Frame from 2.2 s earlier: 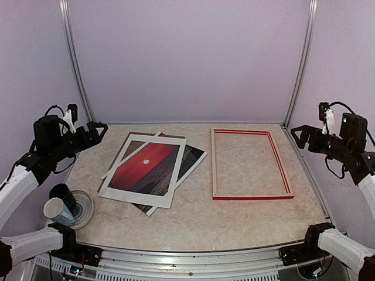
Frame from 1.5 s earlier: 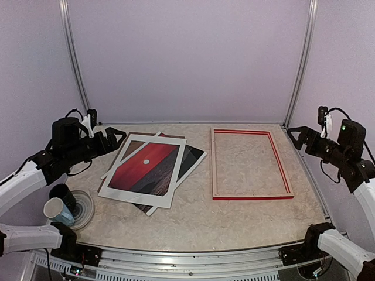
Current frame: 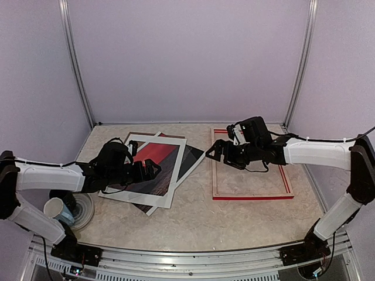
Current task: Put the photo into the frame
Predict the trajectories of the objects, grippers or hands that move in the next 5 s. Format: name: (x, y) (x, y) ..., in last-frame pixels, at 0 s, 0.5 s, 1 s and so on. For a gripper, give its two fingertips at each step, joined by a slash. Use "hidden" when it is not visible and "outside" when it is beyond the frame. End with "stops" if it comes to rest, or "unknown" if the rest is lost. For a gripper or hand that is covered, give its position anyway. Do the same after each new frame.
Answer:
robot's left gripper: (142, 174)/(160, 169) (148, 178)/(165, 174) (153, 184)/(169, 180) (152, 185)/(168, 182) (149, 189)/(163, 186) (152, 190)/(164, 187) (153, 190)/(165, 188) (154, 190)/(166, 188) (156, 190)/(166, 189) (156, 191)/(167, 189) (149, 186)/(160, 182)
robot's right gripper: (206, 154)/(223, 161) (185, 168)/(203, 176) (181, 167)/(199, 177) (178, 168)/(195, 180) (176, 164)/(190, 179) (178, 162)/(190, 178) (182, 159)/(191, 176) (183, 155)/(191, 172) (181, 153)/(188, 166) (174, 159)/(182, 171) (175, 161)/(180, 170)

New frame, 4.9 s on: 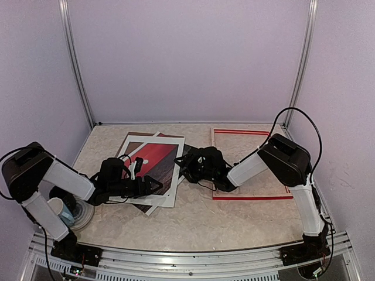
clear acrylic sheet: (146, 169) (146, 168) (148, 168) (152, 167) (163, 167) (174, 166) (180, 167) stops
robot's left gripper: (152, 189)/(162, 186) (144, 180)/(155, 177) (142, 180)/(153, 176) (141, 178)/(152, 174) (141, 176)/(151, 172) (141, 176)/(151, 172) (140, 176)/(151, 172) (142, 181)/(154, 176) (142, 183)/(154, 178) stops
robot's right gripper: (175, 161)/(180, 170) (178, 166)/(179, 168) (182, 168)/(182, 169) (185, 161)/(185, 162) (201, 159)/(202, 160) (225, 155)/(225, 156) (237, 167)/(241, 172) (227, 167)/(233, 175) (219, 164)/(224, 173) (216, 164)/(219, 170) (217, 165)/(217, 165)

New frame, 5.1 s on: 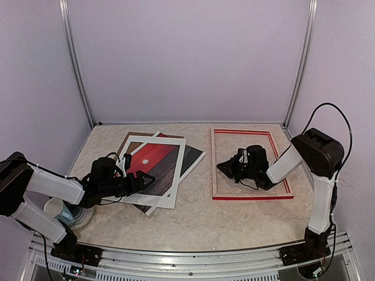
red wooden picture frame: (250, 164) (250, 164) (250, 164) (250, 164) (250, 164) (250, 164) (250, 164) (246, 164) (241, 168) (238, 174) (227, 176)
clear acrylic sheet: (182, 167) (192, 163) (209, 160) (226, 160) (239, 162) (246, 163) (248, 163) (245, 164) (241, 168) (238, 174) (227, 175)
robot's left gripper: (143, 184)/(154, 179) (143, 183)/(154, 178) (141, 182)/(153, 177) (142, 182)/(153, 177) (143, 183)/(154, 178) (144, 186)/(156, 181) (146, 183)/(158, 179) (159, 163)/(172, 157) (164, 166)/(176, 161) (163, 155)/(176, 149) (166, 145)/(178, 138)
robot's right gripper: (218, 166)/(218, 166) (228, 157)/(228, 157) (243, 152)/(243, 152) (261, 151)/(261, 151) (263, 156)/(268, 161) (277, 153)/(284, 158) (281, 164)/(287, 167) (279, 170)/(282, 171) (274, 179)/(277, 180) (275, 184)/(278, 185) (264, 183)/(267, 183)

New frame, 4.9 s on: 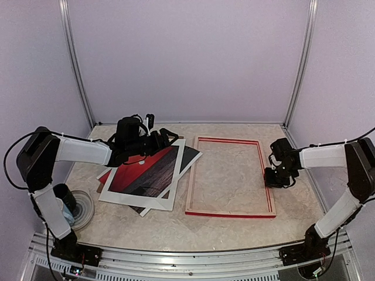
red wooden picture frame: (229, 177) (221, 174) stops
white mat board: (145, 173) (138, 174) stops
red sunset photo: (149, 172) (140, 173) stops
clear acrylic sheet: (229, 176) (221, 174) stops
robot's left gripper: (166, 144)/(177, 137) (163, 154)/(176, 147) (155, 161)/(168, 154) (154, 162)/(167, 155) (151, 169)/(164, 162) (151, 170)/(165, 163) (152, 172)/(165, 165) (155, 173)/(168, 166) (156, 173)/(169, 167) (156, 173)/(169, 167) (154, 168)/(166, 161)
robot's right gripper: (266, 184)/(269, 185) (256, 178)/(260, 178) (256, 169)/(269, 170) (236, 176)/(247, 181) (219, 184)/(230, 191) (213, 186)/(224, 194) (214, 184)/(222, 194) (211, 178)/(217, 189) (207, 182)/(210, 191) (208, 185)/(208, 185) (208, 179)/(208, 179)

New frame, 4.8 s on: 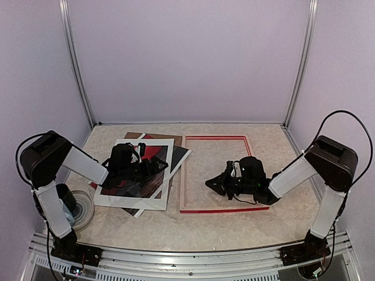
robot's left gripper: (155, 172)/(167, 165) (153, 164)/(166, 157) (155, 160)/(168, 153) (160, 158)/(174, 151) (170, 159)/(185, 156) (175, 163)/(192, 163) (173, 167)/(191, 171) (160, 158)/(180, 165) (159, 159)/(178, 167) (159, 163)/(178, 171) (156, 158)/(175, 165)
robot's right gripper: (207, 183)/(207, 183) (217, 172)/(217, 172) (226, 169)/(226, 169) (235, 170)/(236, 170) (247, 171)/(248, 172) (249, 173)/(249, 173) (249, 169)/(249, 169) stops

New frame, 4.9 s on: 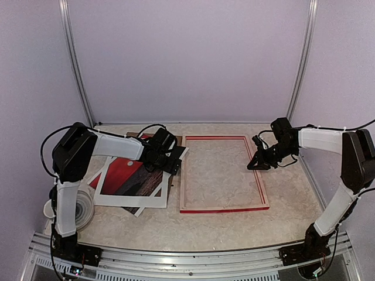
robot's left gripper: (158, 160)/(177, 168) (155, 151)/(174, 157) (156, 155)/(175, 160) (159, 153)/(178, 157) (154, 152)/(173, 156) (152, 153)/(172, 156) (147, 141)/(168, 141) (147, 154)/(168, 155) (147, 156)/(168, 157) (146, 157)/(167, 157) (147, 162)/(168, 163)
robot's right gripper: (249, 167)/(249, 168) (249, 165)/(250, 165) (247, 163)/(248, 163) (245, 159)/(246, 159) (241, 151)/(241, 152) (234, 142)/(234, 142) (233, 148)/(234, 148) (240, 155)/(240, 155) (243, 163)/(244, 163) stops

